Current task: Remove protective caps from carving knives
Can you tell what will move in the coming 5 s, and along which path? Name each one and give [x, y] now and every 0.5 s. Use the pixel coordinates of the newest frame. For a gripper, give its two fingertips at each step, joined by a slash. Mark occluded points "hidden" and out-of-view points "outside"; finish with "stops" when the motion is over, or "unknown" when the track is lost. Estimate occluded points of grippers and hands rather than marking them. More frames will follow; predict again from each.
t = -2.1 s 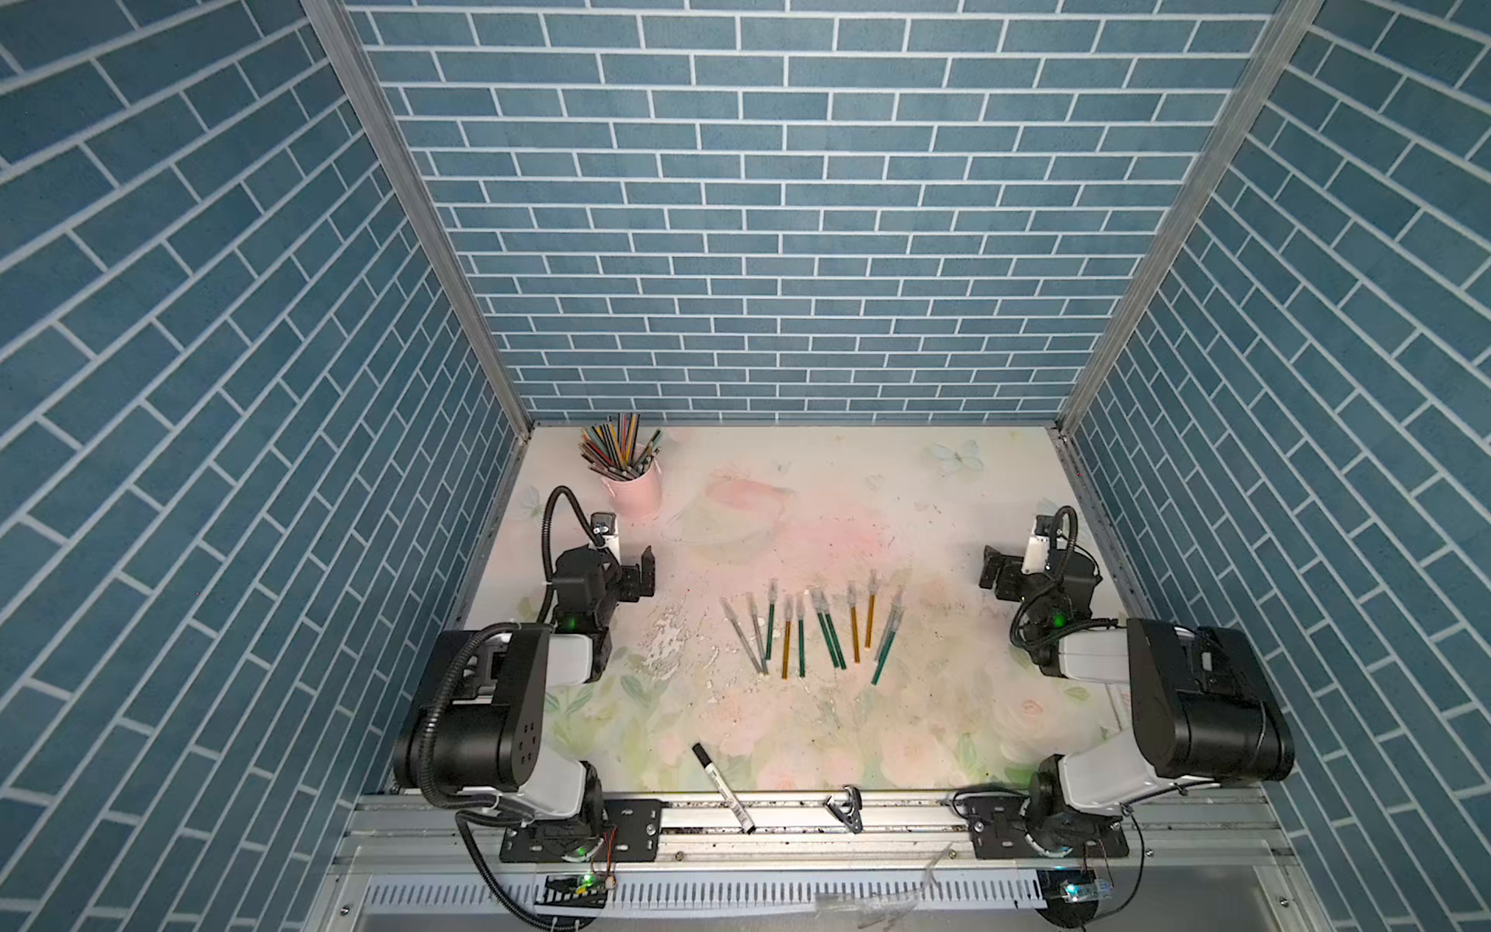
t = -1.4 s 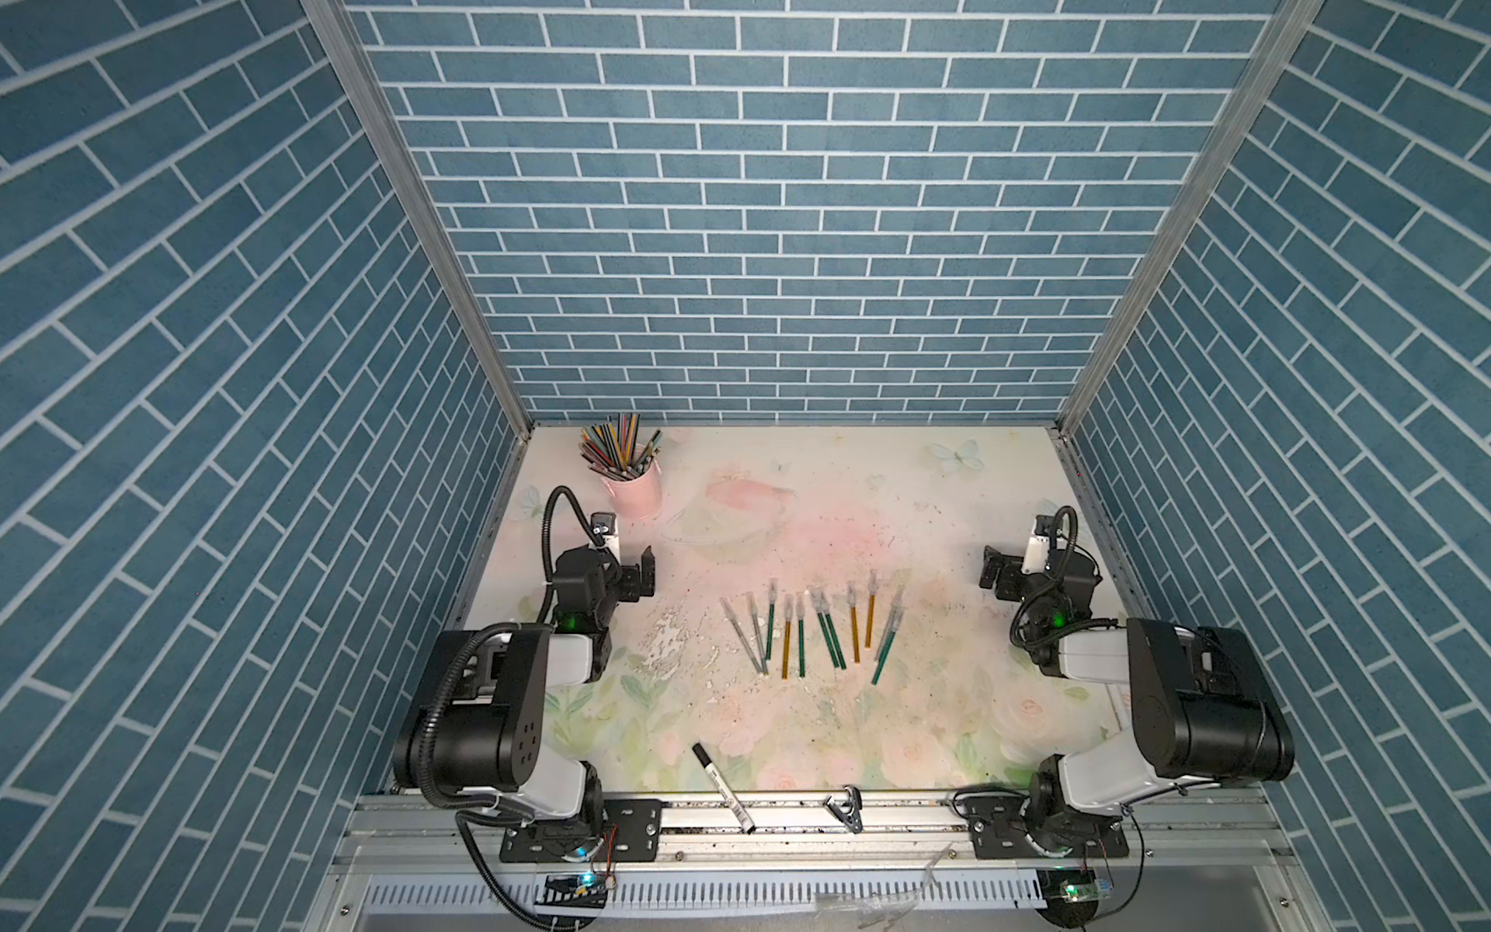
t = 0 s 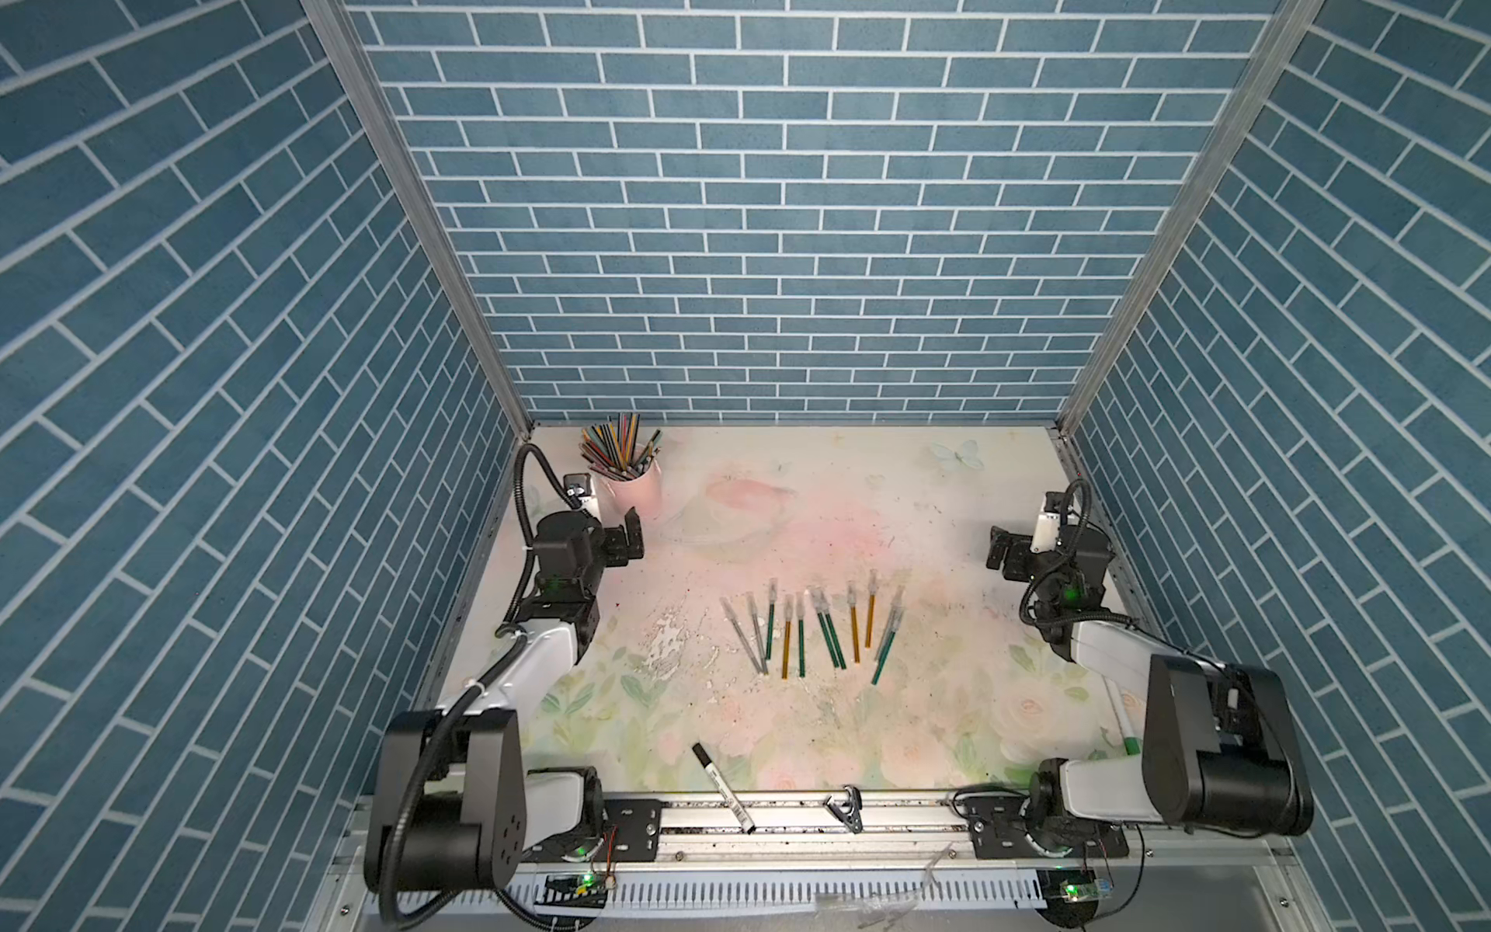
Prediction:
left gripper: [634, 513]/[636, 545] [629, 503]/[636, 538] [690, 513]/[692, 550] [784, 574]/[796, 596] [878, 636]/[899, 643] [879, 641]/[900, 649] stops
right gripper: [992, 531]/[988, 564] [995, 520]/[992, 552] [962, 510]/[974, 538] [968, 527]/[982, 549] [974, 543]/[990, 559] [974, 545]/[991, 562] stops

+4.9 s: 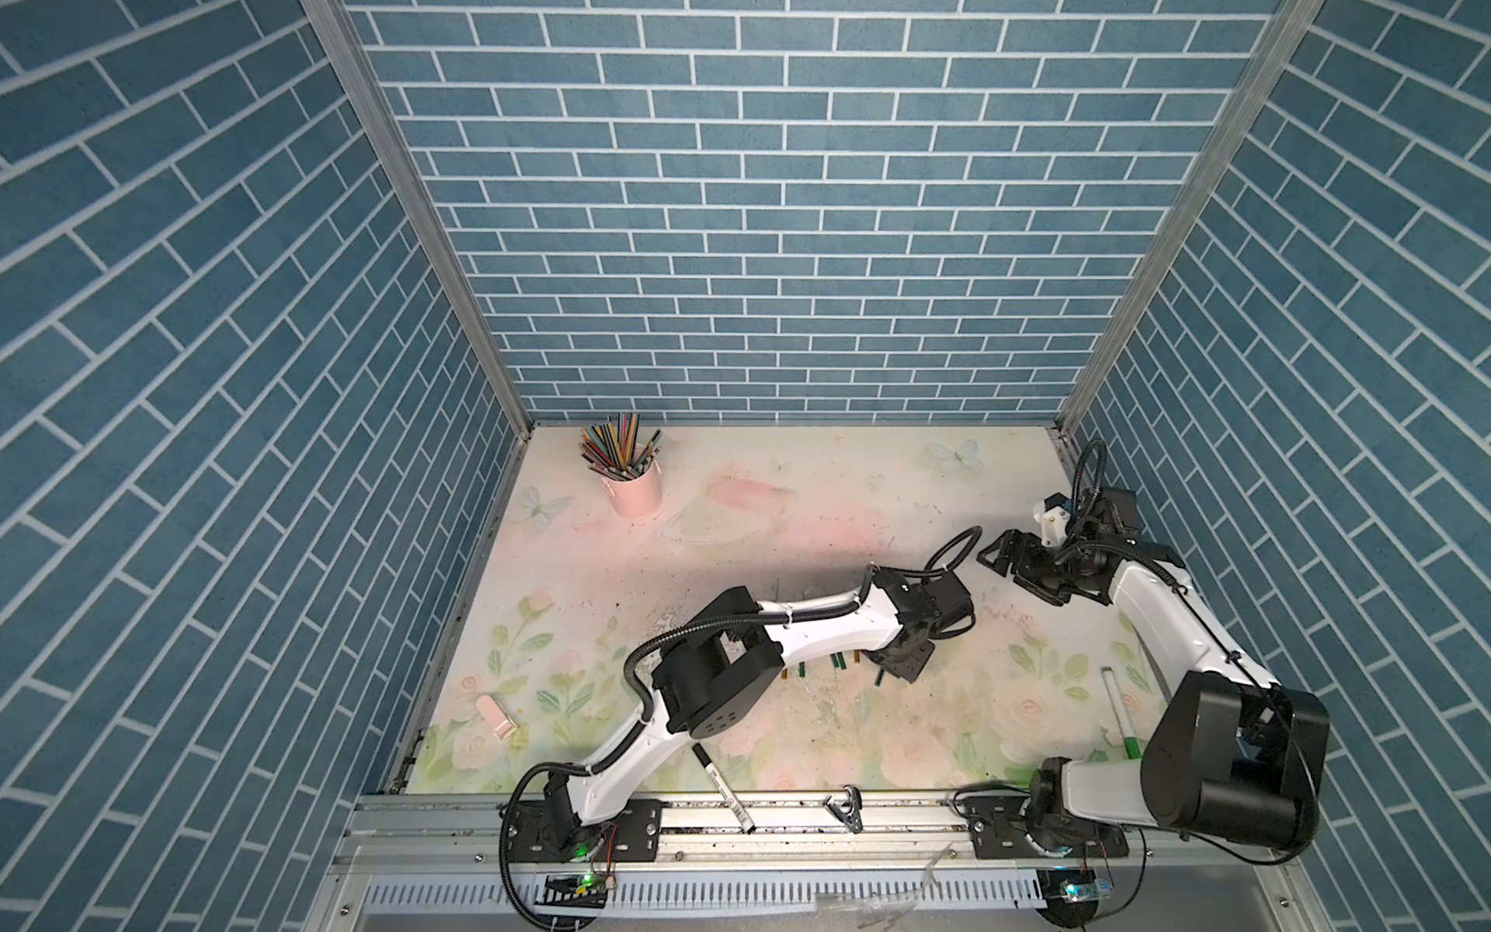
green carving knife: [888, 650] [890, 648] [899, 620] [901, 611] stops
clear protective cap: hidden hidden hidden hidden [920, 566] [920, 566] [920, 566] [920, 566] [921, 562] [928, 544] [945, 537]
left gripper: [885, 650]/[895, 655] [885, 648]/[895, 652] [895, 622]/[904, 627] [896, 613]/[905, 618] stops
right gripper: [978, 555]/[999, 573] [978, 555]/[999, 573] [972, 557]/[995, 576] [954, 553]/[976, 574] [936, 549]/[958, 572] [926, 551]/[945, 572] [920, 555]/[935, 572] [920, 559]/[927, 568] [921, 555]/[925, 562] [925, 538]/[930, 545] [942, 532]/[947, 539]

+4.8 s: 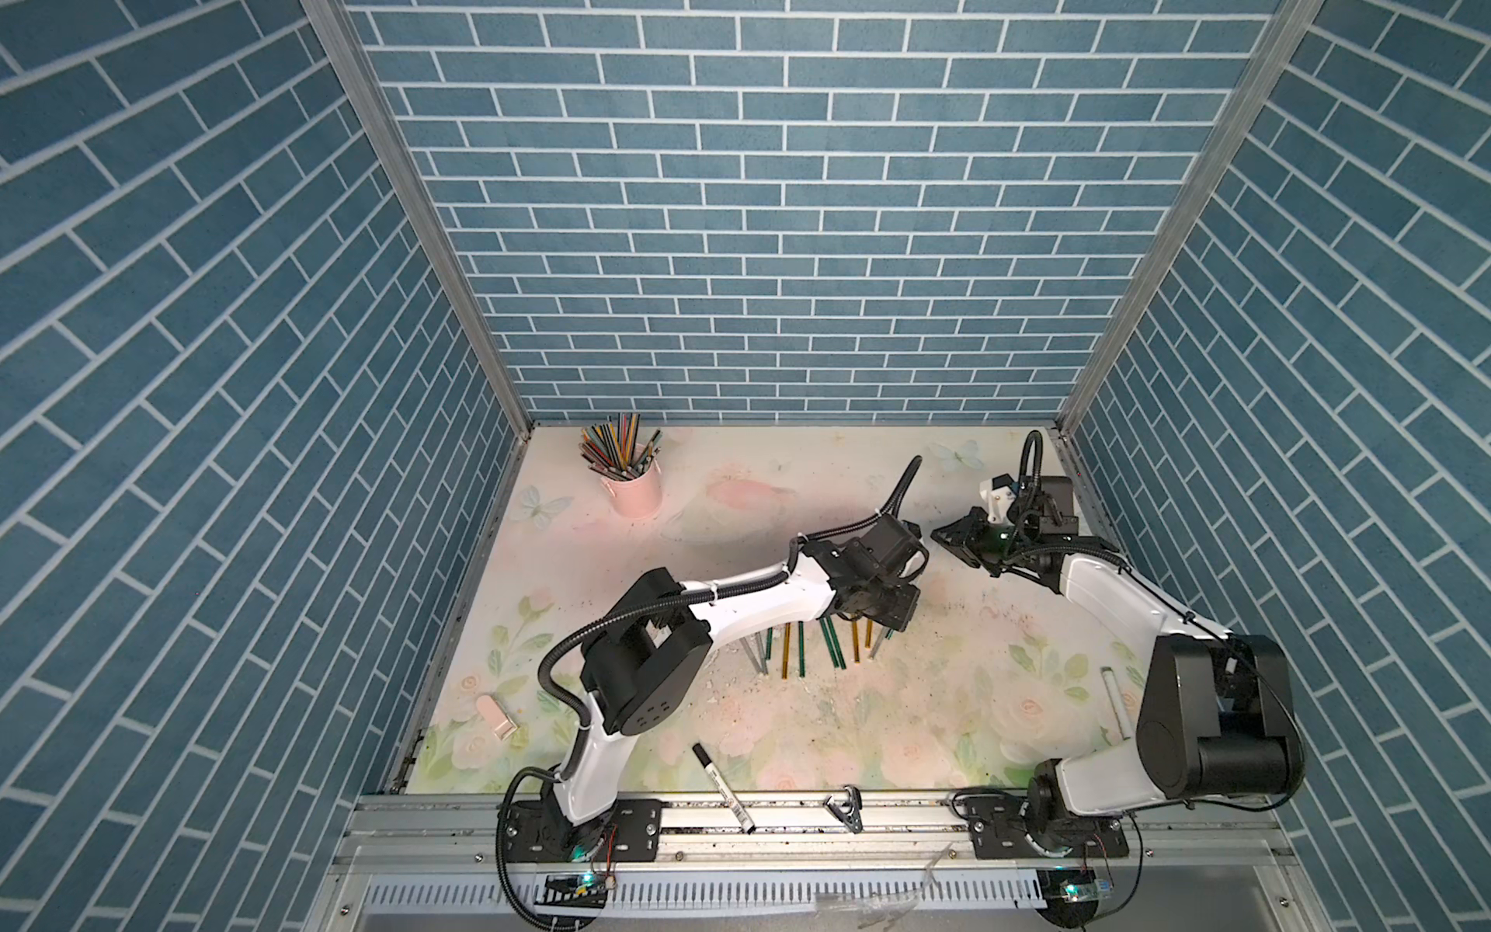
green carving knife: [899, 603] [896, 605] [895, 606] [895, 606] [895, 606] [895, 606] [895, 606] [895, 606] [904, 608] [926, 612] [945, 610]
clear protective cap: [932, 536] [963, 539] [977, 549] [980, 563] [982, 570] [983, 571] [983, 571] [983, 571] [983, 571] [983, 571] hidden
left gripper: [892, 606]/[902, 610] [889, 607]/[898, 612] [888, 608]/[897, 613] [888, 608]/[897, 613] [888, 608]/[897, 613] [888, 608]/[897, 613] [888, 608]/[897, 613] [889, 608]/[898, 613] [899, 610]/[909, 615] [922, 615]/[931, 618] [941, 612]/[950, 615]
right gripper: [929, 531]/[934, 538] [961, 533]/[966, 540] [975, 542]/[981, 548] [976, 556]/[983, 559] [976, 563]/[983, 565] [973, 562]/[987, 566] [972, 550]/[996, 556] [972, 543]/[1003, 551] [974, 553]/[1012, 563] [990, 578]/[1031, 591] [1001, 599]/[1042, 616]

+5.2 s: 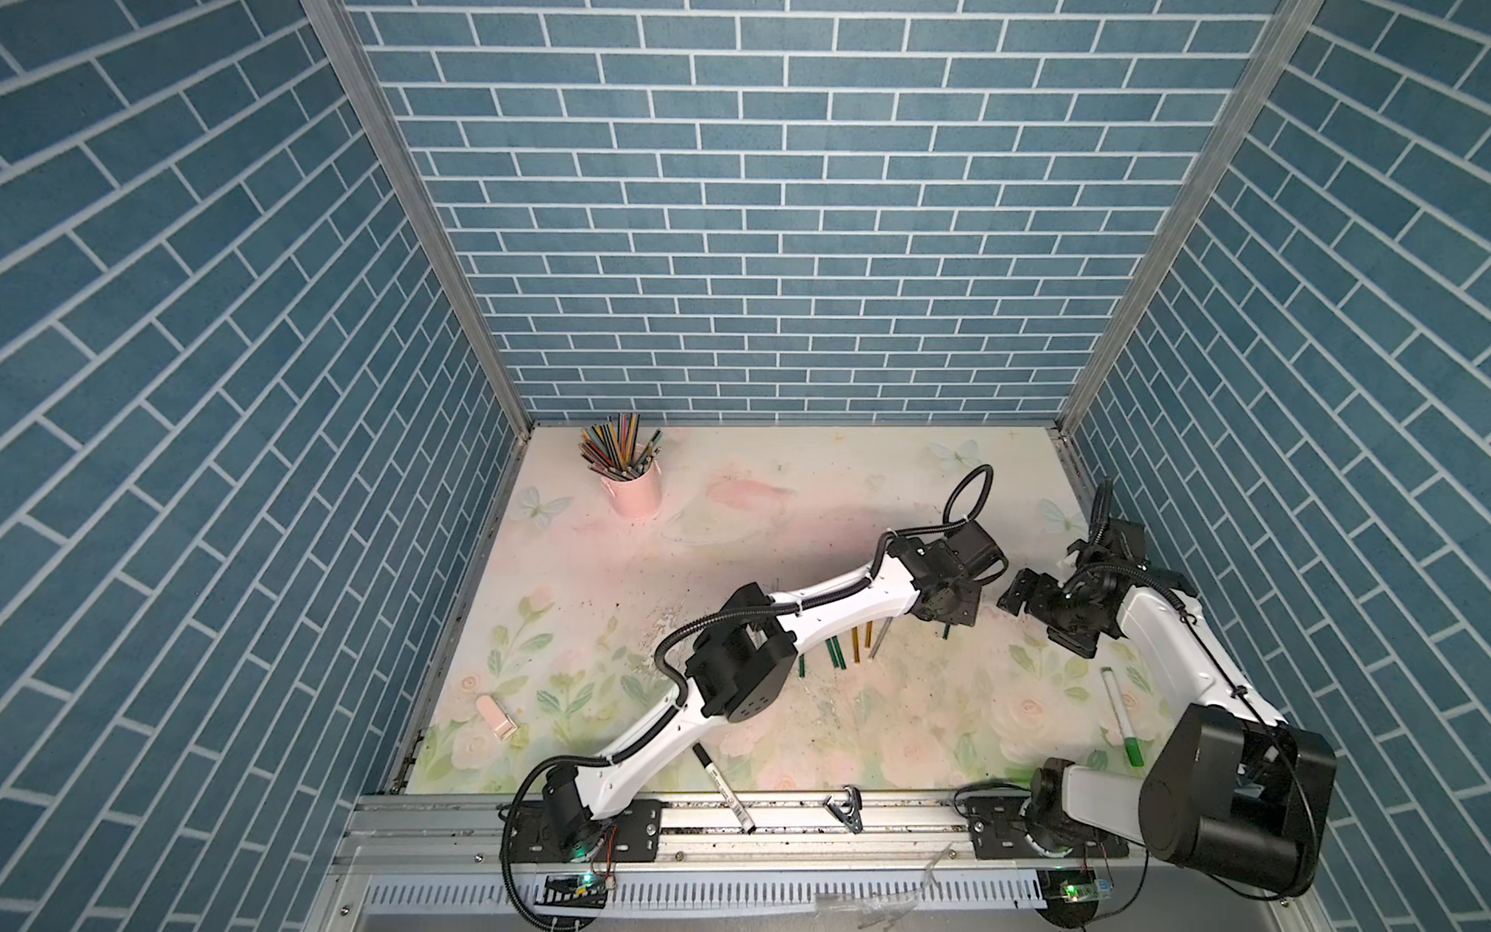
left gripper: [946, 608]/[955, 610] [941, 616]/[950, 617] [937, 621]/[950, 621] [938, 616]/[955, 618] [926, 613]/[945, 617] [904, 613]/[922, 621] [887, 618]/[904, 627] [884, 620]/[901, 630] stops
right gripper: [997, 606]/[1039, 622] [994, 603]/[1036, 621] [992, 600]/[1034, 618] [994, 597]/[1034, 616] [997, 586]/[1035, 605] [997, 568]/[1034, 589] [980, 561]/[1016, 582] stops

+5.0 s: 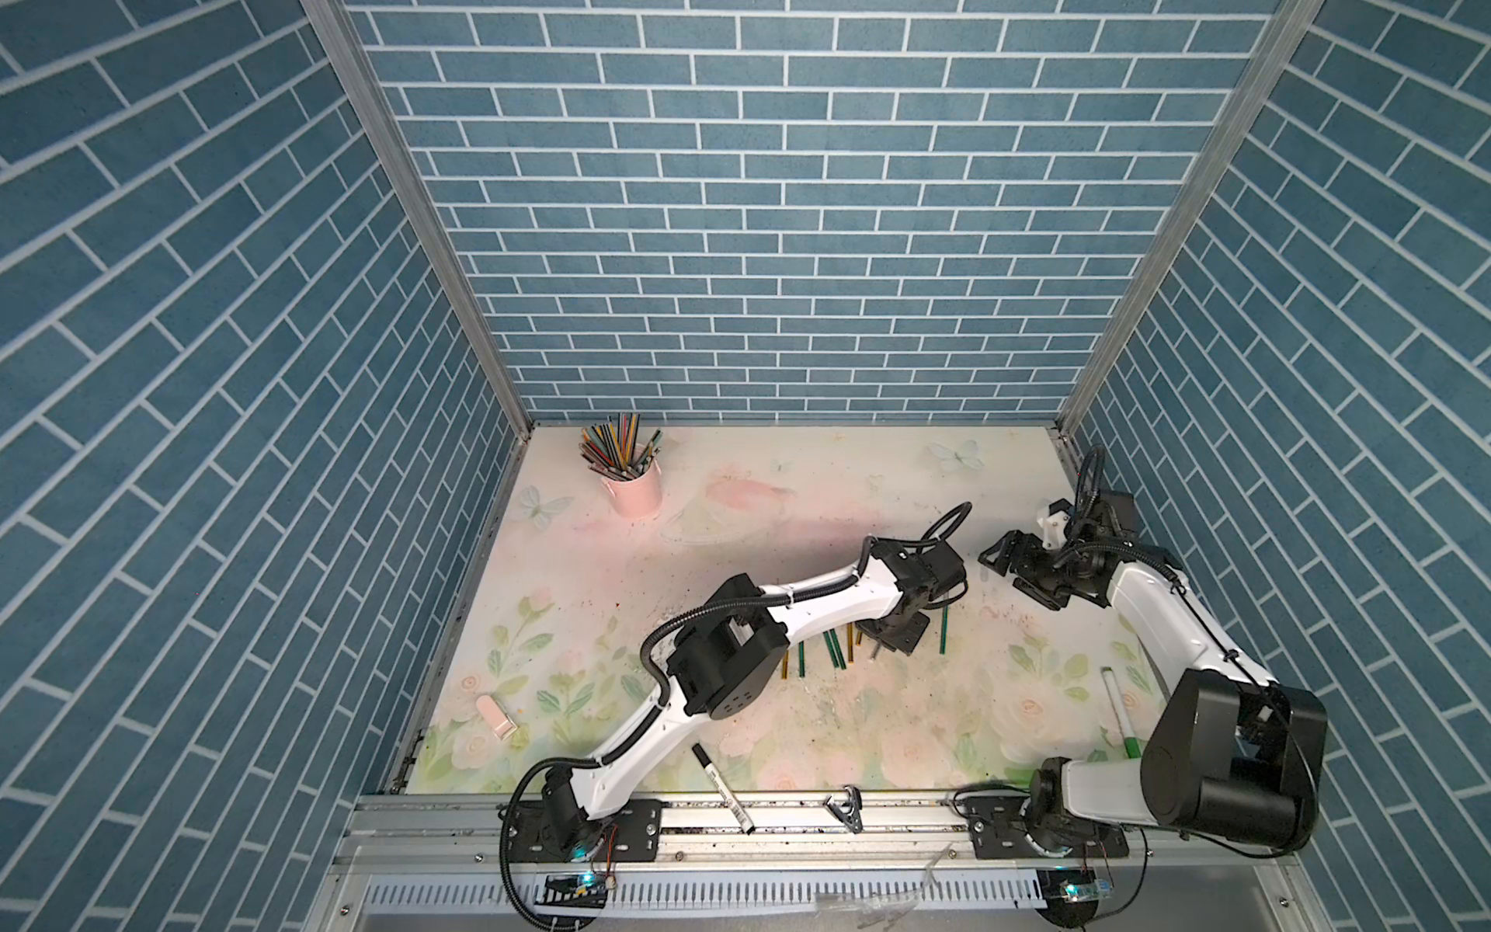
silver carving knife: [885, 627] [887, 623] [892, 607] [898, 599] [899, 599] [899, 599] [899, 599] [897, 597] [889, 607] stops
clear protective cap: hidden hidden [906, 566] [909, 566] [911, 566] [911, 565] [911, 564] [909, 562] [913, 543] [927, 528] [943, 545]
left gripper: [881, 629]/[890, 634] [882, 625]/[891, 629] [886, 608]/[895, 613] [891, 601]/[900, 606] [892, 601]/[902, 606] [892, 601]/[902, 606] [892, 601]/[902, 606] [890, 599]/[900, 604] [884, 607]/[893, 612] stops
right gripper: [978, 559]/[1013, 580] [975, 559]/[1009, 578] [963, 551]/[992, 571] [936, 543]/[961, 564] [919, 545]/[940, 565] [912, 553]/[927, 567] [909, 559]/[915, 567] [907, 555]/[911, 562] [910, 536]/[915, 543] [925, 521]/[930, 528] [942, 538]/[947, 543]

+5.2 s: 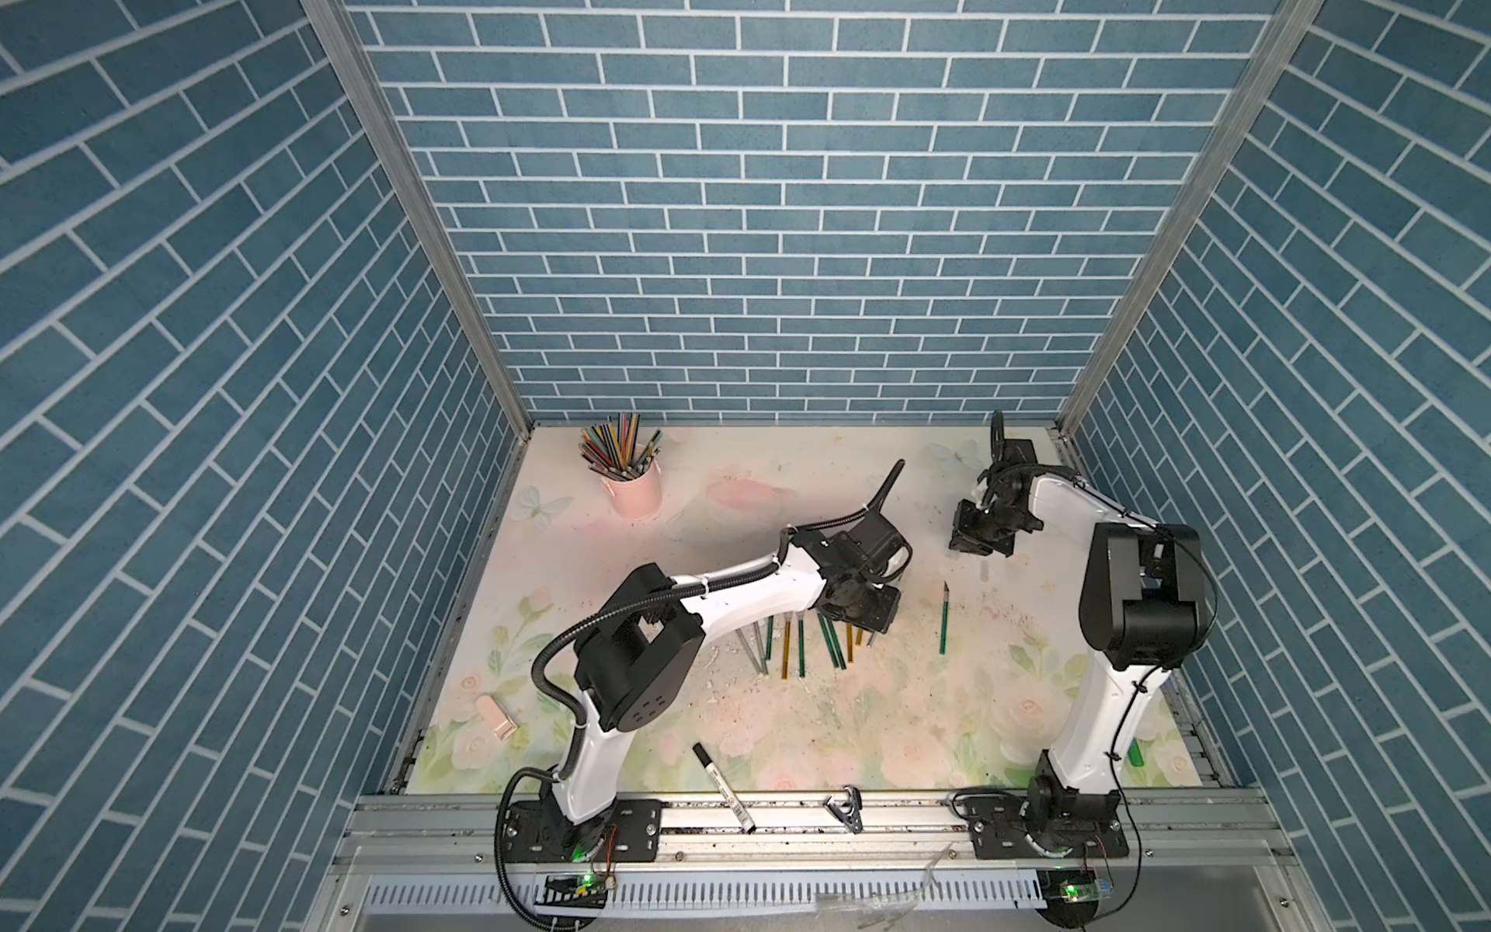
silver carving knife: [881, 613] [881, 613] [881, 612] [883, 610] [888, 611] [899, 612] [912, 619] [916, 622] [923, 623] stops
left gripper: [876, 613]/[885, 617] [876, 613]/[885, 617] [876, 612]/[886, 617] [879, 610]/[888, 615] [883, 611]/[892, 615] [895, 614]/[904, 617] [908, 622]/[917, 624] [911, 622]/[920, 624] [911, 621]/[926, 624] [914, 613]/[932, 618] [918, 603]/[936, 608]
right gripper: [948, 545]/[953, 550] [946, 557]/[951, 562] [945, 550]/[965, 557] [952, 533]/[978, 541] [957, 544]/[989, 553] [955, 559]/[994, 568] [966, 572]/[1008, 584] [969, 585]/[1011, 596] stops

